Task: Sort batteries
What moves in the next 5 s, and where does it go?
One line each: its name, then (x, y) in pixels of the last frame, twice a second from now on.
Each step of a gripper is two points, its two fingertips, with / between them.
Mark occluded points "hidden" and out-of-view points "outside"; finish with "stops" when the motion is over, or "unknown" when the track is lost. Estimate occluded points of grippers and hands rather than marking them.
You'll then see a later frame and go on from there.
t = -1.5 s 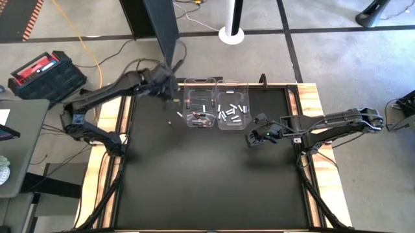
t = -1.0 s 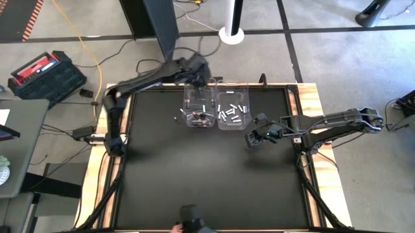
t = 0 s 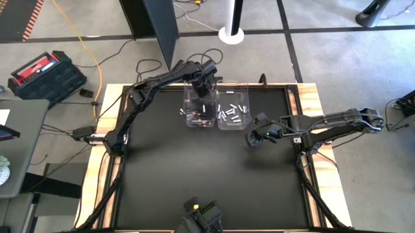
black and copper battery: (182, 115) (182, 115) (182, 115) (182, 115) (182, 115) (182, 115) (182, 115) (179, 120) (169, 128) (159, 129) (155, 128)
white battery: (182, 111) (182, 111) (182, 111) (182, 111) (182, 111) (182, 111) (182, 111) (183, 117) (182, 128) (176, 136) (172, 140)
left gripper: (202, 98)/(204, 95) (203, 100)/(205, 98) (203, 103)/(206, 100) (201, 100)/(206, 97) (175, 94)/(181, 91) (167, 109)/(173, 106) (173, 115)/(180, 112) (174, 122)/(180, 118) (170, 130)/(177, 127) (160, 130)/(167, 128) (156, 125)/(164, 122)

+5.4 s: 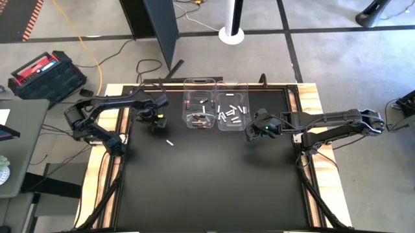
left gripper: (154, 129)/(161, 127) (154, 135)/(161, 131) (158, 136)/(165, 132) (162, 138)/(168, 133) (165, 139)/(172, 135) (165, 140)/(171, 135) (165, 139)/(170, 136) (165, 139)/(169, 136) (166, 139)/(169, 137) (168, 137)/(171, 134) (172, 119)/(175, 116)

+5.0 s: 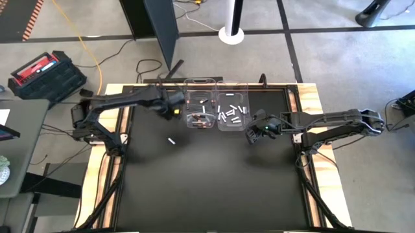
left gripper: (172, 119)/(175, 116) (184, 112)/(187, 109) (194, 106)/(197, 104) (195, 109)/(199, 107) (193, 110)/(199, 107) (185, 100)/(190, 97) (158, 118)/(164, 114) (152, 131)/(158, 126) (158, 136)/(164, 131) (166, 140)/(171, 135) (170, 142)/(175, 137)

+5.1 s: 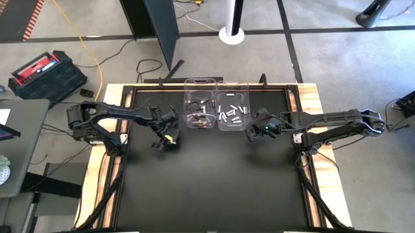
white battery: (172, 141) (173, 141) (173, 141) (178, 139) (189, 135) (204, 121) (219, 107) (228, 107) stops
left gripper: (171, 143)/(176, 138) (171, 143)/(175, 138) (172, 142)/(175, 139) (177, 140)/(179, 138) (188, 136)/(190, 134) (202, 122)/(205, 120) (218, 109)/(221, 106) (228, 108)/(229, 106) (229, 109)/(231, 106) (228, 110)/(231, 104) (228, 107)/(232, 102)

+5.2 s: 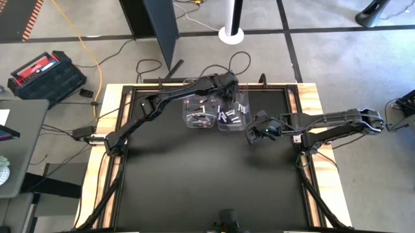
left gripper: (228, 106)/(232, 100) (219, 100)/(224, 95) (205, 101)/(209, 96) (186, 113)/(184, 106) (174, 129)/(172, 123) (167, 132)/(165, 126) (161, 132)/(160, 126) (162, 133)/(162, 128) stops
right gripper: (248, 136)/(251, 129) (248, 136)/(251, 130) (248, 136)/(250, 130) (247, 133)/(248, 127) (245, 126)/(246, 120) (244, 124)/(246, 118) (244, 124)/(245, 118) (246, 128)/(247, 122) (255, 132)/(255, 127) (262, 138)/(261, 133) (260, 144)/(259, 139)

